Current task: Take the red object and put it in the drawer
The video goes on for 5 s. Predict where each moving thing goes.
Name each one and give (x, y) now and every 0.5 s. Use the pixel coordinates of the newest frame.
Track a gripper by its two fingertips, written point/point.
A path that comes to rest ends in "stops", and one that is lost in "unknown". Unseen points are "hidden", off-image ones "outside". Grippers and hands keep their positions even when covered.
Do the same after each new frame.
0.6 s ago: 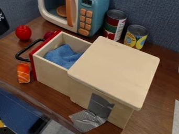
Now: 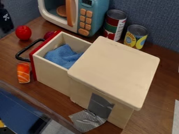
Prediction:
red toy tomato: (24, 33) (24, 33) (24, 33) (24, 33) (24, 33) (24, 33) (24, 32) (24, 31) (24, 27) (29, 20) (39, 14)
black robot gripper: (0, 27)/(8, 31) (2, 24)/(12, 28) (4, 21)/(16, 26) (5, 20)/(18, 25) (9, 22)/(22, 27) (15, 24)/(24, 28) (19, 26)/(25, 27) (21, 27)/(27, 25) (21, 22)/(26, 20) (25, 14)/(31, 12) (34, 9)/(40, 7)

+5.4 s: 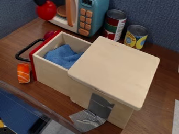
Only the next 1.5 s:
red toy tomato: (46, 10) (66, 24) (70, 41) (69, 54)
black robot gripper: (41, 4)/(47, 2) (62, 18)/(68, 15) (67, 35)/(72, 33) (66, 38)/(71, 35)

